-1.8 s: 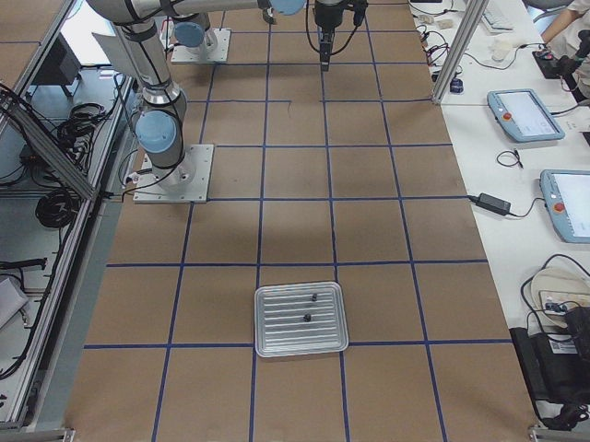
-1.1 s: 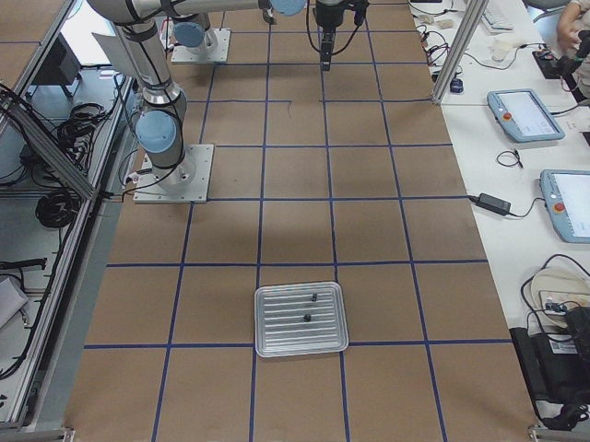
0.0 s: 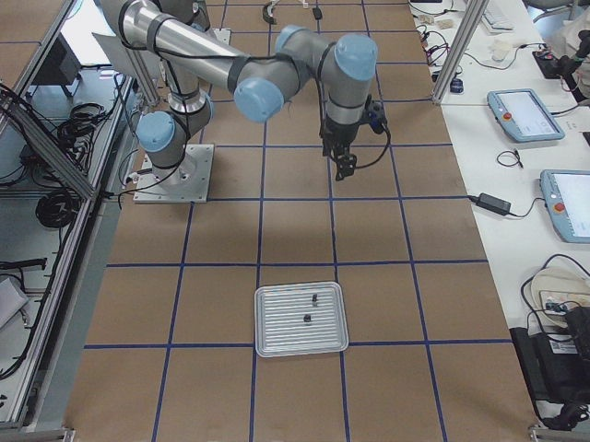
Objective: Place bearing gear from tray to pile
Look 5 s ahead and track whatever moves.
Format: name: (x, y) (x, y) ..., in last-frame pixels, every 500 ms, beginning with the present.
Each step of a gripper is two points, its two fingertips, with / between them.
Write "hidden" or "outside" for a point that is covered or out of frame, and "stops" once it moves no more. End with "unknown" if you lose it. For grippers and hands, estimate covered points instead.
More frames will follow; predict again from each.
small black bearing gear: (314, 297) (314, 297) hidden hidden hidden hidden hidden hidden (312, 87) stops
robot's right gripper: (327, 158)/(340, 181) (320, 256)/(341, 276) (313, 288)/(335, 301) (309, 289)/(330, 301) (305, 296)/(318, 303) (306, 302)/(310, 304) (306, 265)/(309, 268) (309, 174)/(311, 177) (309, 105)/(311, 108) (311, 78)/(312, 80) (311, 86)/(312, 88)

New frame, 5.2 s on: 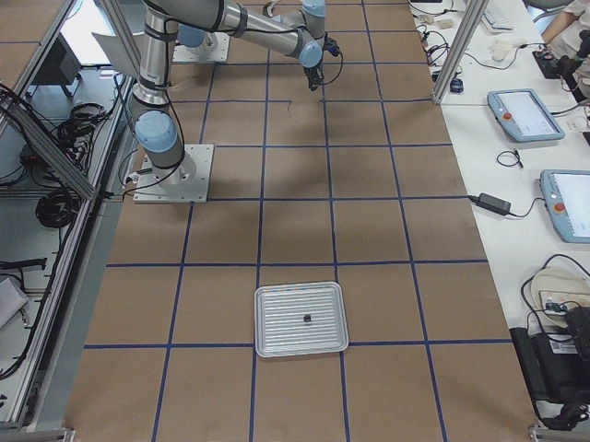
small black bearing gear: (307, 318) (307, 318) (307, 318) (307, 318) (307, 318) hidden hidden hidden hidden hidden (321, 219)
robot's left gripper: outside outside (314, 8)/(315, 20) (316, 41)/(315, 54) (318, 66)/(316, 79) (312, 80)/(308, 93) (309, 82)/(306, 94) (309, 84)/(306, 95) (310, 87)/(307, 96) (309, 90)/(308, 95) (315, 77)/(314, 80)
robot's right gripper: (311, 87)/(313, 89) (317, 81)/(323, 88) (314, 98)/(328, 113) (312, 160)/(327, 179) (306, 250)/(320, 271) (301, 297)/(315, 319) (303, 308)/(316, 328) (304, 310)/(316, 327) (307, 314)/(312, 321) (315, 286)/(320, 292) (316, 207)/(320, 213)

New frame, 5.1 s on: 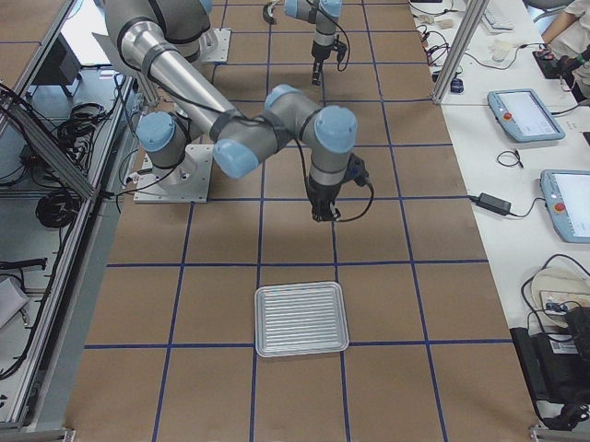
small black bearing gear: (321, 219) (317, 120) (315, 100) (313, 89) (312, 80) (312, 85) (312, 89) stops
robot's left gripper: (316, 74)/(315, 77) (320, 35)/(320, 37) (313, 8)/(313, 10) outside outside (293, 3)/(294, 4) (292, 5)/(292, 6) (292, 2)/(293, 6) (314, 2)/(315, 10) (333, 31)/(330, 41) (328, 61)/(319, 73)
robot's right gripper: (316, 196)/(319, 203) (315, 115)/(317, 121) (316, 67)/(317, 71) (314, 65)/(315, 68) (315, 66)/(318, 72) (321, 61)/(327, 75) (320, 66)/(325, 82) (322, 62)/(323, 78) (326, 57)/(325, 74) stops

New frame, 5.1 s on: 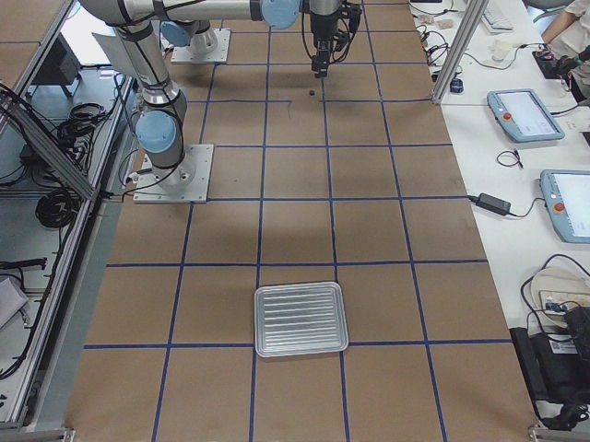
robot's left gripper: (326, 64)/(318, 75) (321, 76)/(311, 88) (317, 84)/(308, 95) (315, 87)/(307, 96) (314, 90)/(311, 93) (317, 83)/(315, 86) (331, 45)/(330, 48) (318, 7)/(318, 9) (297, 1)/(298, 3) (292, 7)/(293, 8) (293, 7)/(293, 9)

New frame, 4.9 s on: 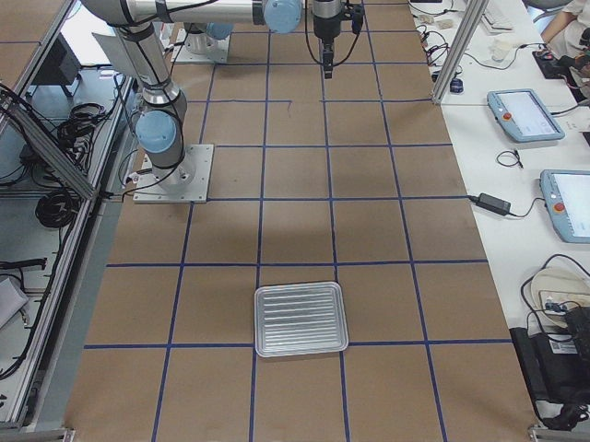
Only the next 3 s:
robot's left gripper: (293, 7)/(293, 8) (293, 8)/(294, 10) (294, 2)/(296, 7) outside outside outside outside

